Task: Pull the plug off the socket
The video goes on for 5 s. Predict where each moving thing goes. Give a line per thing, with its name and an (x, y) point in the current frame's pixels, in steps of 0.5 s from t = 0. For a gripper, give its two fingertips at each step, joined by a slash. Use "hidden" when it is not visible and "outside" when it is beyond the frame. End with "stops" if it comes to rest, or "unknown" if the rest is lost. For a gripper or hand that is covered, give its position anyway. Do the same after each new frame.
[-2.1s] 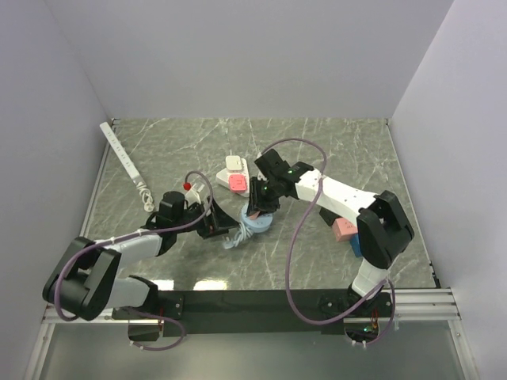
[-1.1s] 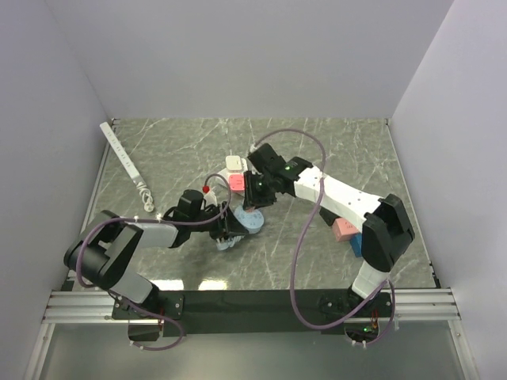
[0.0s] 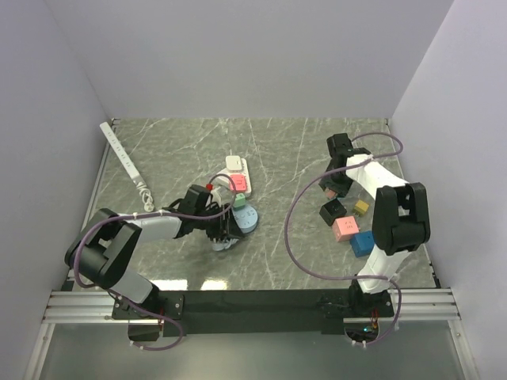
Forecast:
round blue socket: (243, 218) (250, 229) (252, 231) (250, 231) (250, 232) (250, 235) (249, 235) (248, 235) (248, 235) (251, 236) (254, 237)
small orange plug: (330, 192) (305, 218) stops
small green plug: (239, 200) (248, 210) (250, 213) (246, 215) (246, 215) (248, 217) (255, 208) (314, 194) (339, 194) hidden hidden
robot's left gripper: (234, 239)/(244, 236) (239, 249)/(249, 248) (236, 251)/(249, 251) (229, 248)/(246, 245) (213, 236)/(230, 230) (215, 245)/(232, 238) (229, 234)/(243, 229) (224, 233)/(239, 228) (221, 233)/(237, 228) (231, 227)/(250, 226) (235, 260)/(250, 263)
robot's right gripper: (325, 190)/(337, 196) (302, 179)/(325, 185) (260, 210)/(282, 208) (235, 213)/(258, 209) (234, 219)/(254, 212) (240, 220)/(250, 217) (237, 215)/(248, 213) (324, 184)/(334, 189) (329, 186)/(349, 197) (304, 190)/(327, 199) (304, 194)/(326, 204)

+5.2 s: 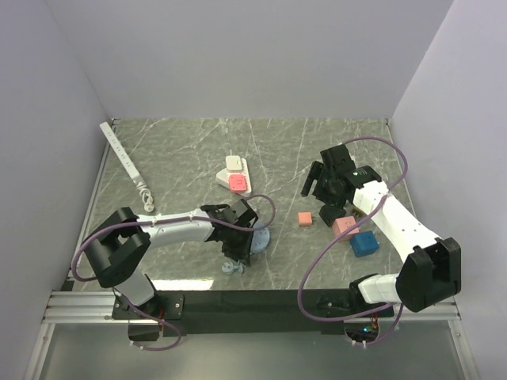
round blue socket: (255, 237) (184, 202) (138, 189) (137, 193) stops
white triangular socket: (235, 178) (235, 178) (235, 178) (235, 178) (235, 179) (237, 188) (251, 225) (252, 231) (252, 231) hidden (236, 232)
flat pink plug: (238, 183) (238, 183) (238, 183) (238, 183) (238, 183) (242, 193) (261, 229) (261, 237) (261, 237) hidden hidden
flat white plug: (234, 163) (234, 163) (234, 163) (234, 163) (233, 164) (233, 173) (243, 210) (244, 217) (244, 217) hidden hidden
long white power strip: (120, 152) (118, 152) (109, 154) (105, 159) (101, 163) stops
robot's left gripper: (242, 261)/(247, 262) (180, 224)/(187, 220) (148, 208)/(154, 203) (157, 207)/(176, 193) (185, 185)/(202, 175) (210, 182)/(223, 176) (222, 226)/(236, 221) (211, 211)/(227, 204) (203, 219)/(219, 211) (202, 230)/(218, 222) (208, 234)/(223, 226)
robot's right gripper: (304, 195)/(326, 204) (295, 196)/(316, 203) (266, 186)/(287, 190) (236, 161)/(257, 162) (228, 160)/(247, 165) (231, 173)/(247, 176) (244, 215)/(262, 216) (259, 206)/(282, 204) (252, 249)/(273, 234) (252, 245)/(264, 234) (240, 244)/(253, 235)

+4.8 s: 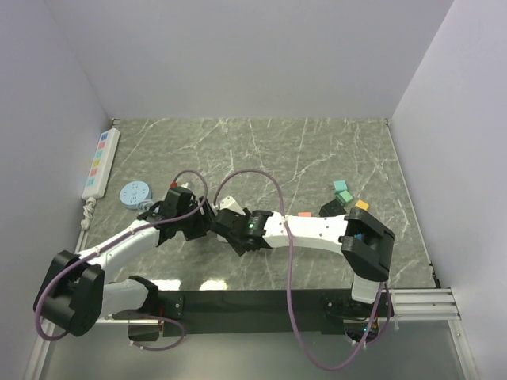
white triangular socket: (237, 230) (235, 235) (238, 231) (239, 231) (238, 230) (233, 229) (231, 228) (227, 227) (228, 223) (226, 220) (224, 217)
flat pink plug: hidden hidden (248, 234) (247, 232) (248, 234) (241, 234) (239, 234) (234, 233) (239, 228) (268, 214) (296, 201)
flat white plug: hidden hidden (233, 211) (232, 211) (230, 212) (233, 210) (234, 208) (231, 207) (232, 203) (229, 200) (226, 198)
robot's left gripper: (206, 233)/(222, 225) (210, 236)/(225, 229) (212, 235)/(227, 228) (213, 234)/(227, 227) (214, 236)/(229, 228) (208, 234)/(222, 222) (213, 240)/(227, 228) (216, 234)/(227, 224) (218, 226)/(225, 220) (219, 216)/(226, 211) (210, 219)/(217, 215)
robot's right gripper: (243, 244)/(255, 234) (234, 247)/(248, 241) (239, 239)/(250, 240) (239, 228)/(256, 225) (246, 233)/(250, 232) (235, 232)/(239, 233) (233, 230)/(237, 232) (229, 231)/(232, 233) (232, 228)/(235, 229) (240, 214)/(243, 216) (263, 202)/(266, 203)

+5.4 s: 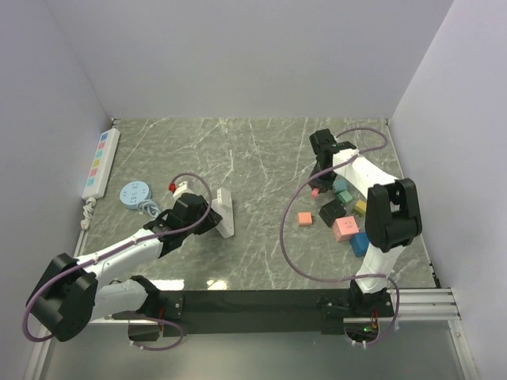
flat white plug: (224, 196) (228, 198) (230, 200) (234, 202) (239, 205) (245, 208) (242, 206) stops
robot's right gripper: (315, 190)/(318, 191) (316, 176)/(337, 187) (240, 188)/(262, 193) (219, 196)/(242, 198) (239, 200)/(241, 200) (247, 208)/(255, 209) (240, 217)/(255, 220) (237, 204)/(246, 209) (235, 206)/(237, 207) stops

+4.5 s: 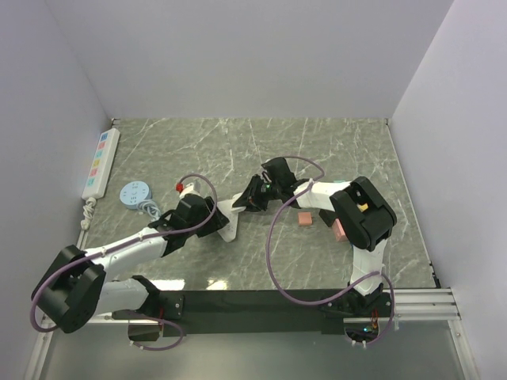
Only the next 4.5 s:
round blue socket: (135, 194) (135, 194) (135, 194) (135, 194) (135, 194) (134, 195) (129, 200) (126, 205) stops
white triangular socket: (227, 218) (227, 217) (222, 215) (218, 213) (214, 211) (194, 203) (164, 191) (150, 187) stops
flat white plug: (240, 203) (242, 203) (268, 183) (300, 182) (322, 189) stops
robot's left gripper: (216, 225)/(227, 219) (219, 222)/(225, 219) (213, 218)/(220, 215) (212, 217)/(219, 214) (209, 214)/(215, 210) (193, 208)/(199, 204) (146, 191)/(151, 185) (146, 195)/(163, 177) (163, 175)/(180, 165) (173, 173)/(190, 168)
robot's right gripper: (233, 206)/(235, 208) (235, 206)/(238, 208) (265, 189)/(267, 191) (309, 182)/(312, 184) (317, 186)/(330, 199) (318, 167)/(336, 181) (305, 196)/(323, 205) (307, 199)/(326, 207) (319, 191)/(340, 199) (329, 188)/(351, 199)

